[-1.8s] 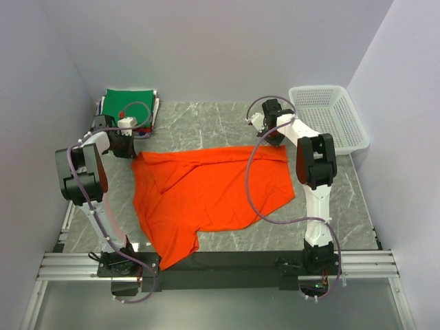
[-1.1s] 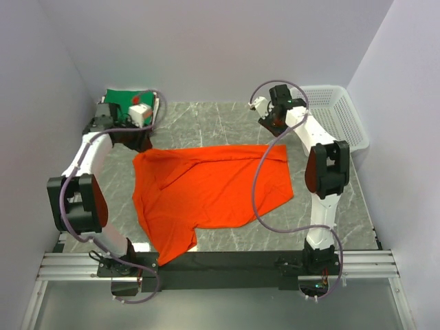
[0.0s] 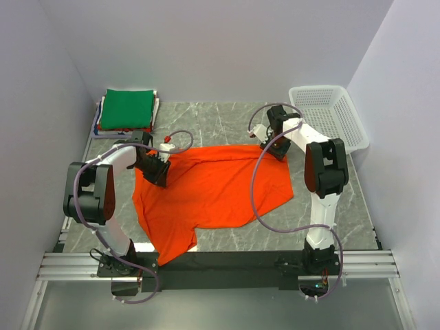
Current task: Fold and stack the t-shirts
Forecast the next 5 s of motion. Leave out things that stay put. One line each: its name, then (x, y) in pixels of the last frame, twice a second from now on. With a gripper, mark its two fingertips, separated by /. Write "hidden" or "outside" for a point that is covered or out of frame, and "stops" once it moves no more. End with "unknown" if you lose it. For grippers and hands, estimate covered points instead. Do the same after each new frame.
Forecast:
robot's left gripper: (164, 185)/(166, 187) (163, 177)/(163, 177) (158, 174)/(158, 174) (157, 189)/(157, 189) (146, 177)/(152, 180) (142, 158)/(147, 157) (147, 157)/(149, 156) (139, 171)/(139, 171) (134, 165)/(140, 163) (131, 151)/(140, 149) (137, 154)/(137, 154)
robot's right gripper: (280, 161)/(282, 156) (282, 160)/(282, 160) (282, 156)/(282, 156) (285, 159)/(285, 159) (282, 164)/(285, 158) (275, 149)/(278, 145) (274, 152)/(276, 150) (276, 151)/(276, 151) (274, 152)/(276, 148) (273, 146)/(274, 144) (273, 148)/(274, 147)

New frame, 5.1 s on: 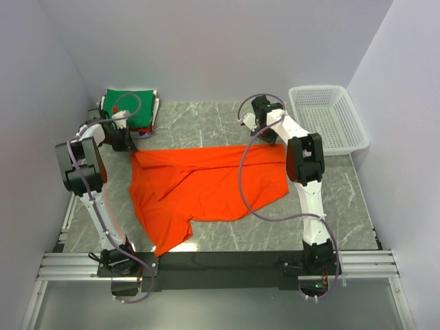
robot's left gripper: (137, 151)/(137, 151) (128, 142)/(135, 141) (139, 158)/(149, 160) (146, 169)/(156, 171) (146, 171)/(155, 172) (146, 170)/(154, 171) (144, 169)/(152, 170) (143, 162)/(151, 164) (168, 162)/(177, 164) (183, 168)/(189, 170) (184, 172)/(189, 175)
robot's right gripper: (273, 145)/(273, 144) (269, 139)/(274, 132) (267, 166)/(271, 161) (264, 177)/(268, 171) (266, 177)/(266, 177) (278, 188)/(278, 188) (296, 217)/(296, 217) (273, 167)/(274, 166) (259, 151)/(260, 151) stops

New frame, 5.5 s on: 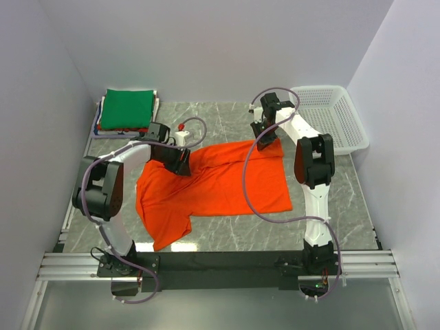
orange t-shirt: (208, 185) (208, 185) (208, 185) (205, 182) (200, 177) (198, 175) (198, 175) (200, 174) stops
robot's left gripper: (185, 171)/(191, 175) (195, 178)/(198, 181) (166, 153)/(172, 155) (152, 154)/(158, 154) (147, 142)/(155, 141) (127, 143)/(135, 143) (128, 175)/(134, 173) (125, 179)/(132, 176) (124, 175)/(133, 175) (144, 198)/(149, 209) (143, 203)/(147, 216)
robot's right gripper: (259, 150)/(260, 150) (259, 150)/(260, 150) (260, 148)/(261, 148) (259, 149)/(259, 149) (262, 138)/(262, 138) (261, 152)/(261, 152) (262, 184)/(262, 184) (271, 182)/(271, 182) (272, 174)/(276, 171) (285, 203)/(287, 200) (282, 203)/(284, 200)

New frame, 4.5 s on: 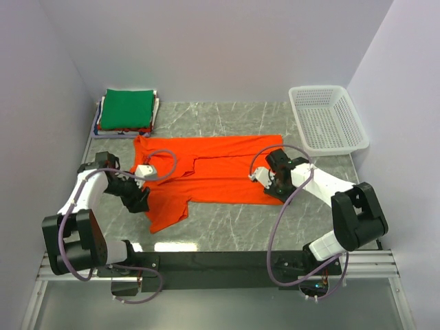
robot's left gripper: (144, 199)/(149, 209) (143, 203)/(147, 216) (157, 212)/(157, 228) (158, 224)/(158, 224) (157, 218)/(157, 218) (148, 204)/(149, 211) (148, 207)/(149, 216) (148, 206)/(149, 214) (148, 211)/(148, 211) (144, 206)/(144, 206) (144, 179)/(144, 179)
robot's right gripper: (285, 203)/(287, 200) (282, 203)/(284, 200) (282, 205)/(283, 203) (284, 203)/(284, 203) (284, 201)/(284, 201) (285, 199)/(285, 199) (285, 200)/(285, 200) (285, 208)/(287, 203) (288, 204)/(288, 204) (294, 200)/(294, 200) (289, 174)/(289, 174)

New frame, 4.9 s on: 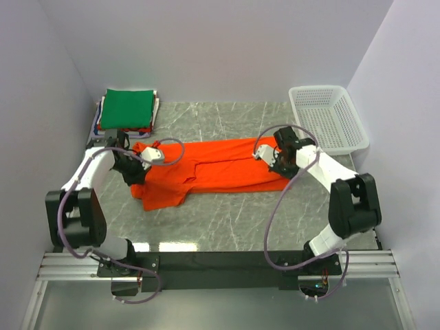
robot's left gripper: (144, 183)/(144, 183) (145, 170)/(145, 170) (147, 168)/(147, 168) (144, 166)/(147, 169) (141, 168)/(147, 175) (146, 183)/(153, 185) (145, 185)/(153, 185) (143, 188)/(151, 188) (150, 182)/(155, 182) (153, 172)/(153, 172) (156, 140)/(156, 140)
robot's right gripper: (289, 178)/(289, 178) (283, 162)/(283, 162) (282, 160)/(282, 160) (281, 160)/(282, 158) (273, 153)/(279, 146) (268, 168)/(273, 163) (269, 168)/(273, 163) (269, 167)/(274, 163) (270, 168)/(274, 164) (271, 168)/(274, 164) (269, 164)/(272, 160)

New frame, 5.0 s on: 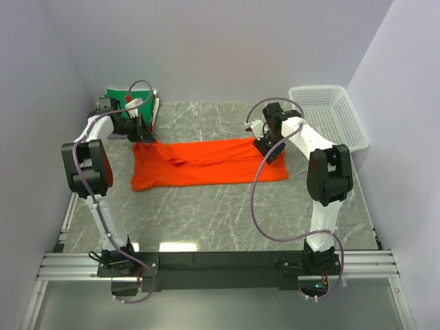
orange t-shirt: (207, 163) (207, 163) (207, 163) (207, 163) (207, 163) (207, 163) (207, 163) (207, 163) (207, 163) (207, 164) (210, 175)
robot's left gripper: (156, 140)/(156, 140) (157, 139)/(157, 139) (157, 140)/(158, 140) (158, 141)/(159, 140) (158, 141)/(159, 141) (159, 142)/(159, 142) (155, 149)/(155, 149) (153, 170)/(155, 169) (150, 161)/(155, 160) (167, 165)/(171, 164) (167, 168)/(171, 167)
robot's right gripper: (269, 164)/(272, 160) (257, 159)/(261, 155) (193, 150)/(196, 144) (177, 164)/(179, 155) (174, 161)/(176, 153) (178, 162)/(178, 162) (185, 156)/(185, 156) (191, 166)/(191, 166) (204, 146)/(205, 142) (242, 151)/(243, 151) (248, 172)/(249, 172)

